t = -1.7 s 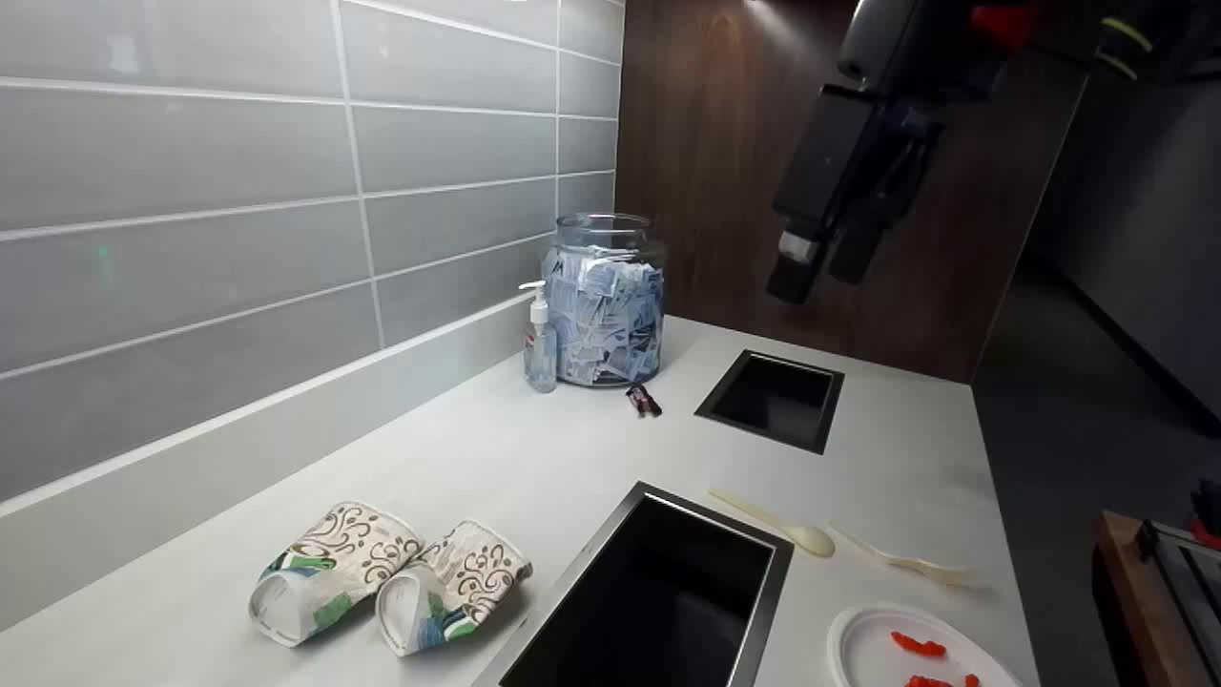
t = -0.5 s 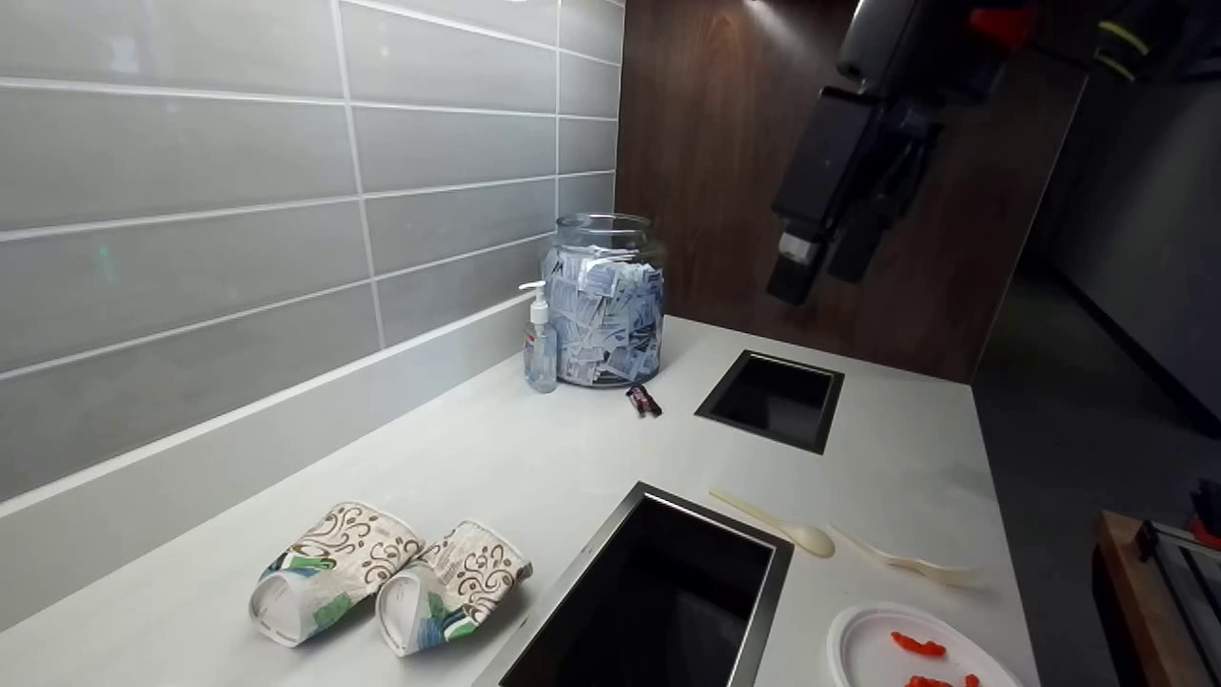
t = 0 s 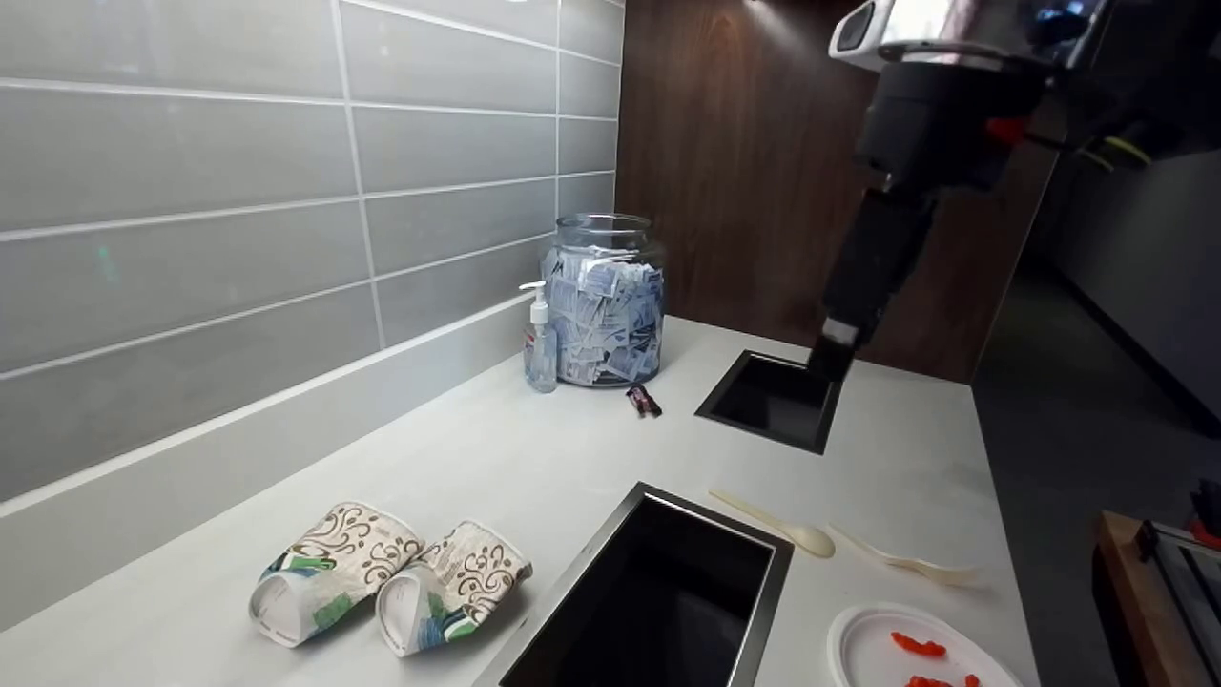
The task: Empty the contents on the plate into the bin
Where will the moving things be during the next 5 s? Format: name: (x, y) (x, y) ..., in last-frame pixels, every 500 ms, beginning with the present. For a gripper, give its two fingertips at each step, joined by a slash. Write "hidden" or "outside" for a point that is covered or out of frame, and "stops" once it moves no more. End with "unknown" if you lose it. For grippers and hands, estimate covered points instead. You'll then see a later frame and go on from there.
red food scraps: (933, 668) (933, 668) (933, 668) (933, 668) (933, 668) (933, 668) (933, 668) (934, 666) (935, 664) (878, 647) (860, 641)
gripper: (849, 339)/(823, 374) (877, 427)/(886, 487) (889, 459)/(908, 528) (888, 459)/(907, 528) (906, 484)/(926, 551) (908, 515)/(933, 587) (866, 530)/(884, 604) (848, 547)/(862, 620) (833, 563)/(844, 630) (825, 570)/(832, 627) (821, 552)/(831, 623)

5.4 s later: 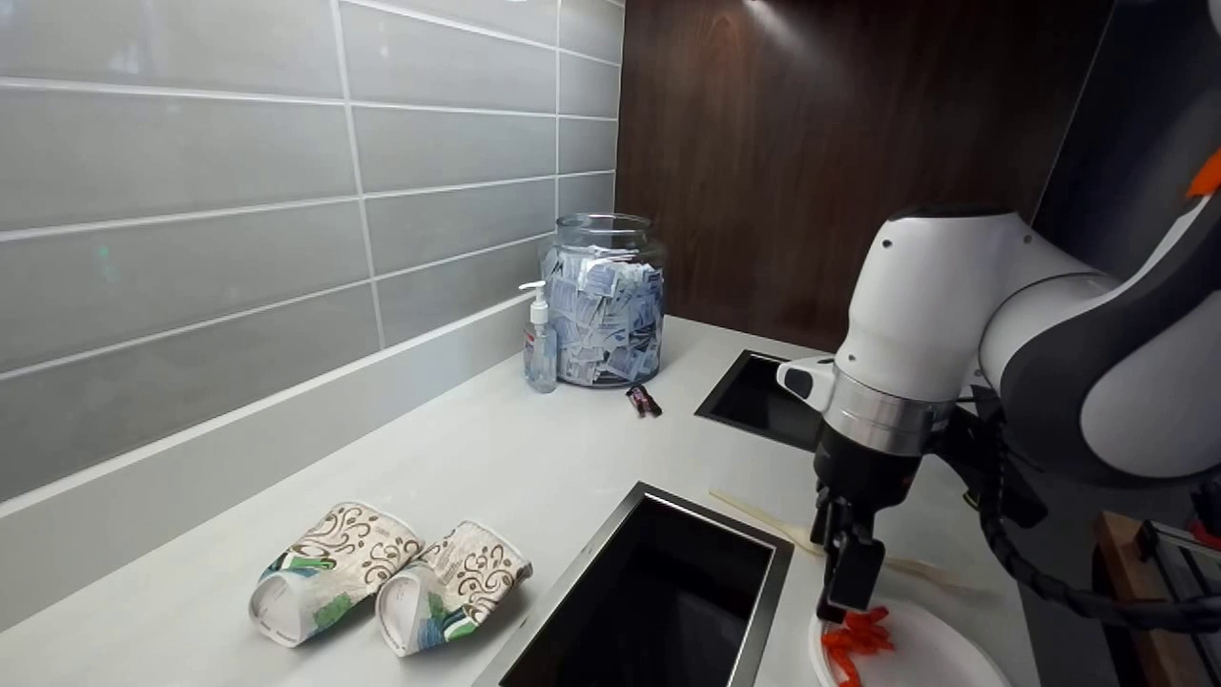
white plate: (912, 668) (912, 668) (912, 668) (912, 668) (912, 668) (912, 668) (912, 668) (917, 663) (923, 664) (920, 662) (899, 645)
gripper: (818, 546)/(828, 617) (859, 524)/(858, 587) (917, 538)/(919, 600) (924, 554)/(927, 613) (932, 578)/(935, 633) (935, 607)/(936, 643) (933, 609)/(933, 638) (932, 614)/(932, 631) (930, 623)/(930, 626) (929, 623)/(929, 625) (911, 604)/(911, 606)

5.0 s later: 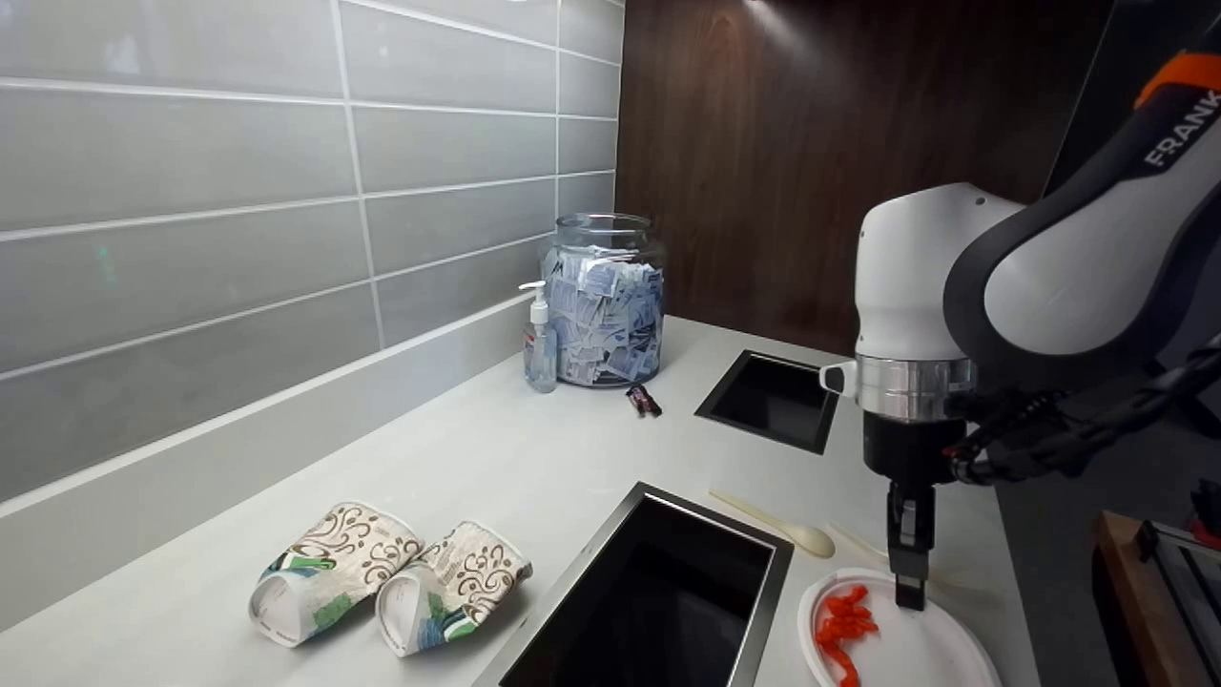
gripper: (911, 604)/(911, 606) (906, 596)/(906, 598) (905, 593)/(905, 595) (901, 587)/(901, 589) (900, 585)/(900, 588) (912, 595)/(912, 599) (915, 582)/(916, 618) (889, 551)/(902, 608) (877, 561)/(876, 626) (880, 562)/(854, 631) (900, 583)/(858, 655)

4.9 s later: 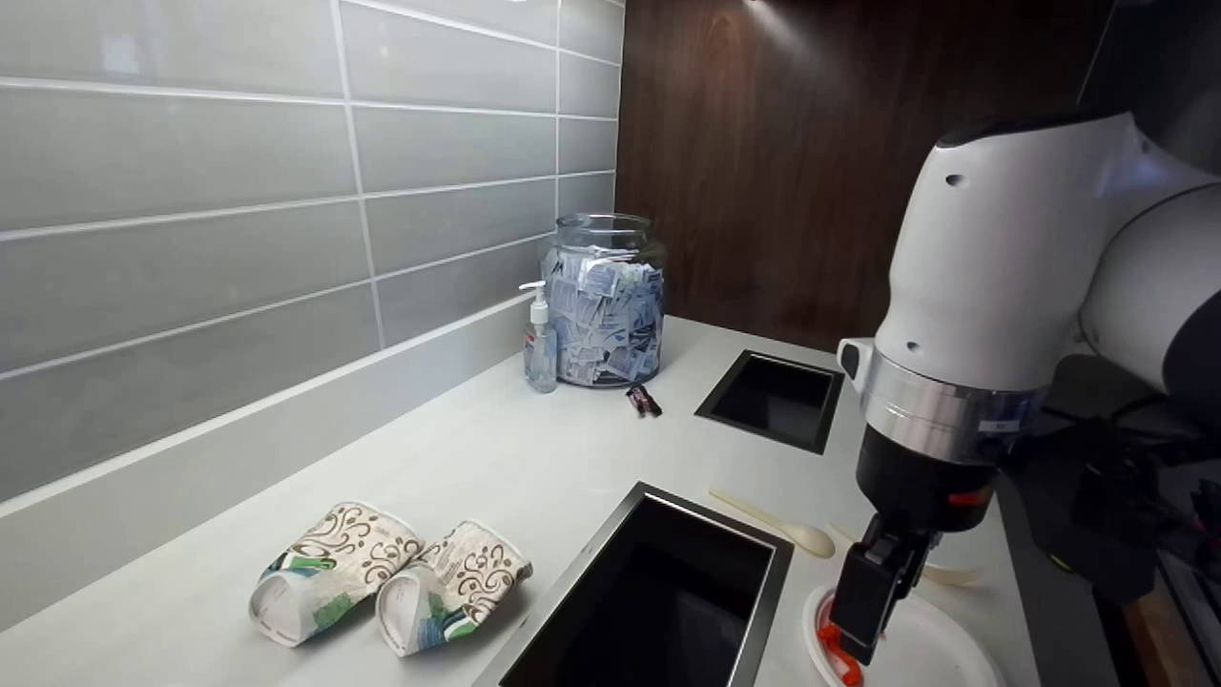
white plate: (904, 651) (904, 651) (904, 651) (904, 651) (904, 651) (904, 650) (900, 646) (894, 636) (889, 627) (883, 621) (877, 617)
red food scraps: (847, 630) (847, 630) (847, 630) (847, 630) (847, 630) (847, 629) (848, 627) (843, 620) (837, 613) (830, 608) (823, 605)
gripper: (897, 579)/(855, 650) (918, 593)/(872, 669) (927, 604)/(879, 681) (918, 619)/outside (879, 614)/(827, 679) (861, 626)/(817, 682) (844, 642)/(818, 673) (835, 644)/(818, 664) (831, 648)/(822, 659) (825, 650)/(823, 652) (821, 647)/(819, 649)

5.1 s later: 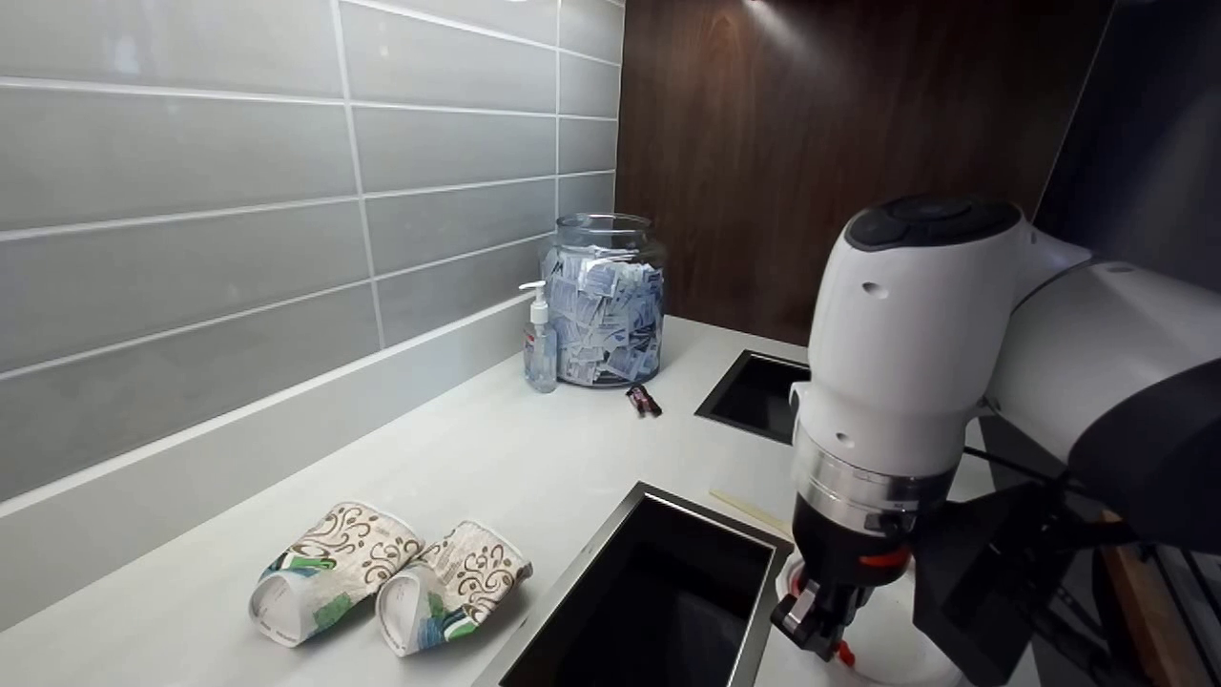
white plate: (876, 616) (861, 611) (848, 602) (838, 587) (841, 581) (841, 573) (830, 557) (806, 541) (781, 529) (759, 524) (732, 530)
red food scraps: (822, 605) (813, 595) (806, 583) (803, 571) (808, 566) (809, 560) (796, 542) (775, 528) (749, 517) (737, 516) (747, 546)
gripper: (820, 646)/(818, 648) (812, 635)/(810, 637) (804, 619)/(802, 621) (803, 600)/(801, 603) (810, 591)/(809, 593) (813, 588)/(812, 590) (801, 569)/(800, 572) (779, 555)/(777, 557) (754, 540)/(753, 543) (734, 534)/(733, 536) (706, 542)/(704, 545)

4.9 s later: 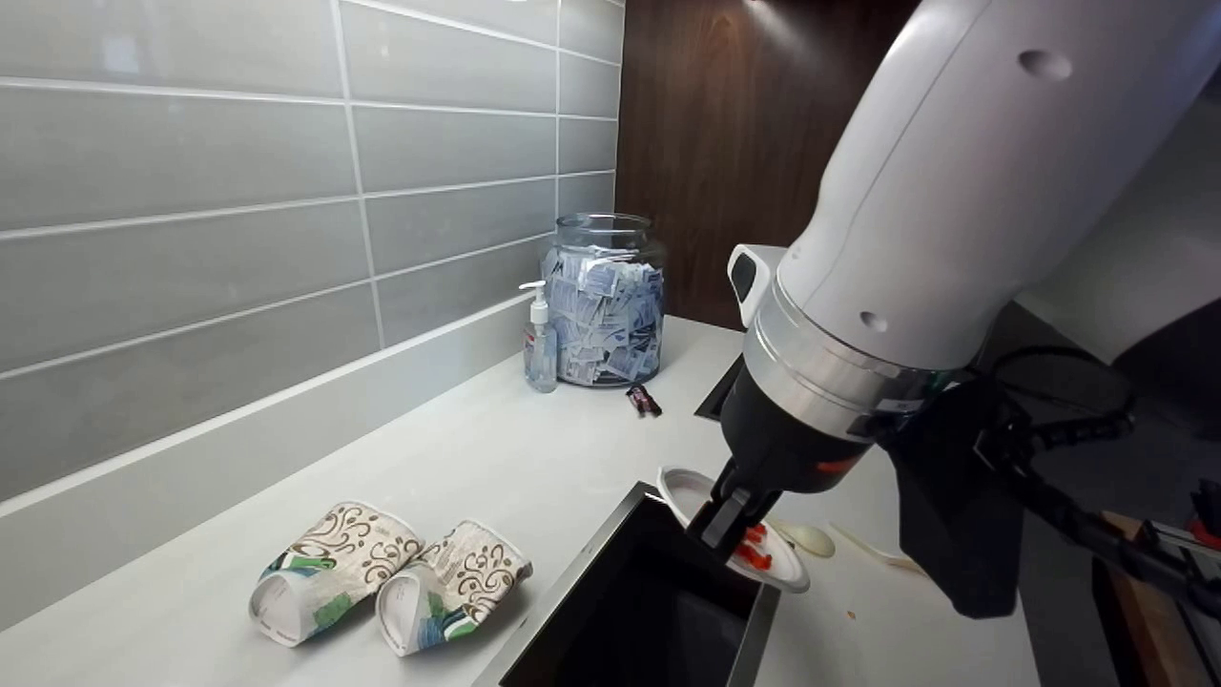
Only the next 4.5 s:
white plate: (735, 529) (715, 541) (690, 547) (672, 546) (665, 548) (647, 553) (638, 562) stops
red food scraps: (746, 544) (745, 558) (719, 565) (703, 567) (695, 570) (674, 576) (666, 584) hidden hidden hidden
gripper: (709, 541)/(707, 543) (695, 554)/(693, 556) (666, 559)/(665, 561) (650, 557)/(649, 559) (645, 556)/(644, 559) (630, 558)/(628, 560) (624, 561)/(622, 563) (618, 562)/(616, 564) (620, 556)/(618, 558) (637, 553)/(636, 554)

